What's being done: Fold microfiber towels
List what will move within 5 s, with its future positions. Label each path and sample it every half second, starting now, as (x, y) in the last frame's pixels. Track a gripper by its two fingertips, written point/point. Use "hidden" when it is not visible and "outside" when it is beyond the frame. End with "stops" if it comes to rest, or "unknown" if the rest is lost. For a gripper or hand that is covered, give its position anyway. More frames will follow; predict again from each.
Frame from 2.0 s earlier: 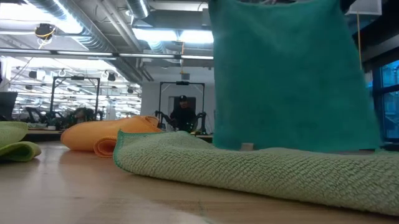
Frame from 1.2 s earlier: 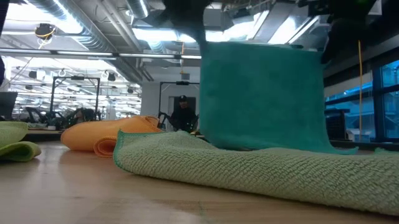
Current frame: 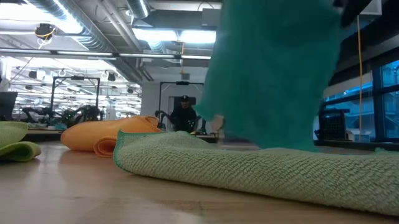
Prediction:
teal towel: (271, 67) (260, 79) (248, 90) (243, 94) (266, 67) (302, 53) (273, 90) (252, 103) (250, 110) (250, 116) (255, 126)
robot's left gripper: outside outside (198, 36)/(198, 36) (199, 34)/(199, 34) outside outside outside (186, 36)/(186, 36) (183, 54)/(183, 54) (179, 64)/(179, 64) (187, 64)/(187, 64)
robot's right gripper: (350, 22)/(350, 22) (354, 16)/(354, 16) (313, 63)/(313, 62) (297, 57)/(297, 57) outside outside (337, 47)/(337, 47) (318, 70)/(318, 70) (315, 75)/(315, 75) (331, 107)/(331, 107) (357, 118)/(357, 118)

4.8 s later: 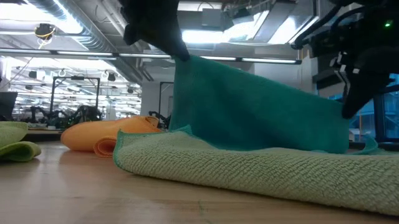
teal towel: (252, 121) (257, 131) (258, 135) (261, 138) (271, 143) (275, 142) (272, 146) stops
robot's left gripper: (187, 58)/(187, 58) (193, 90)/(193, 90) (191, 90)/(191, 90) (192, 90)/(192, 90) (192, 84)/(198, 77) (187, 84)/(194, 79) (190, 87)/(197, 84) (192, 100)/(198, 96) (173, 133)/(179, 132) (184, 124)/(190, 123) (184, 149)/(190, 150)
robot's right gripper: (350, 117)/(350, 117) (364, 120)/(364, 120) (380, 147)/(380, 147) (379, 146)/(374, 145) outside/(398, 132) (376, 110)/(372, 110) outside/(383, 129) (334, 129)/(328, 122) (311, 150)/(306, 144) (309, 153)/(307, 147) (308, 153)/(306, 147)

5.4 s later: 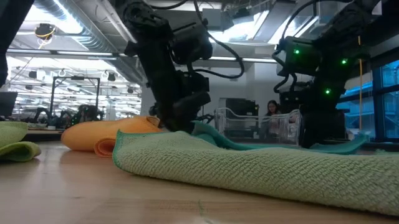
robot's left gripper: (189, 144)/(194, 146) (210, 122)/(215, 122) (209, 122)/(215, 122) (206, 123)/(211, 123) stops
robot's right gripper: (305, 149)/(305, 141) (336, 123)/(334, 119) (326, 107)/(328, 106) (355, 127)/(359, 124) (307, 110)/(310, 116) (315, 129)/(321, 133) (317, 141)/(324, 146) (313, 140)/(321, 144) (307, 139)/(314, 143) (310, 141)/(310, 141) (303, 133)/(303, 134)

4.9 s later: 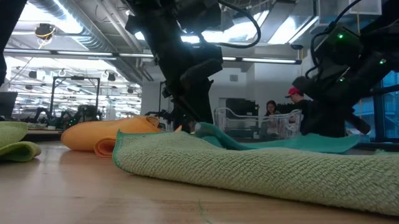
teal towel: (276, 144) (282, 141) (278, 146) (278, 146) (278, 146) (278, 146) (278, 146) (278, 146) (275, 144) (264, 129) (265, 104)
robot's left gripper: (205, 124)/(210, 124) (205, 124)/(210, 124) (206, 124)/(211, 124) (205, 121)/(209, 122) (177, 56)/(182, 56) (174, 48)/(177, 48) stops
robot's right gripper: (303, 135)/(304, 135) (296, 121)/(296, 122) (296, 129)/(302, 132) (270, 93)/(272, 100) (248, 70)/(245, 75) (222, 72)/(220, 79) (230, 145)/(226, 137) (230, 160)/(229, 148) (239, 163)/(239, 161) (237, 106)/(237, 106) (248, 57)/(248, 57)

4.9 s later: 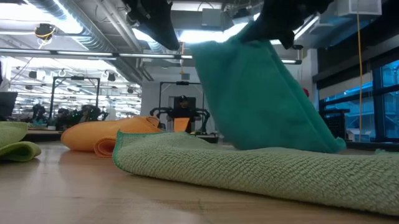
teal towel: (262, 100) (276, 121) (289, 142) (290, 144) (292, 145) (289, 144) stops
robot's left gripper: (174, 49)/(178, 48) (173, 49)/(178, 49) (174, 49)/(178, 48) (174, 49)/(178, 48) (174, 49)/(178, 48) (174, 49)/(178, 49) (174, 49)/(178, 49) (167, 33)/(172, 33) (141, 24)/(146, 24) (141, 28)/(146, 28) (141, 29)/(146, 28)
robot's right gripper: (241, 43)/(241, 43) (274, 85)/(274, 85) (307, 133)/(310, 134) (309, 109)/(316, 111) (297, 154)/(299, 153) (296, 154)/(297, 146) (271, 92)/(273, 93) (197, 85)/(199, 93) (149, 108)/(158, 118) (122, 115)/(133, 124) (113, 124)/(125, 132)

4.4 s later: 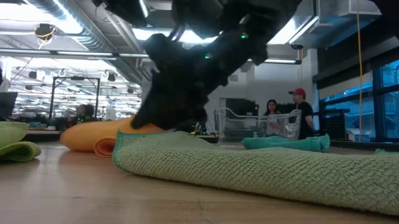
orange towel: (113, 136) (114, 133) (114, 131) (124, 123) (171, 91) (218, 60) (225, 52) (222, 50) (231, 53) stops
robot's left gripper: (141, 28)/(146, 28) (141, 29)/(146, 28) (141, 29)/(146, 28) (141, 29)/(146, 28) (141, 29)/(146, 28) (169, 26)/(172, 23) (182, 28)/(189, 23) (193, 39)/(203, 39) (198, 31)/(208, 31) (197, 40)/(208, 42) (195, 45)/(200, 47)
robot's right gripper: (131, 124)/(142, 132) (115, 122)/(127, 130) (108, 117)/(118, 123) (139, 100)/(139, 100) (206, 14)/(206, 15) outside outside outside outside outside outside

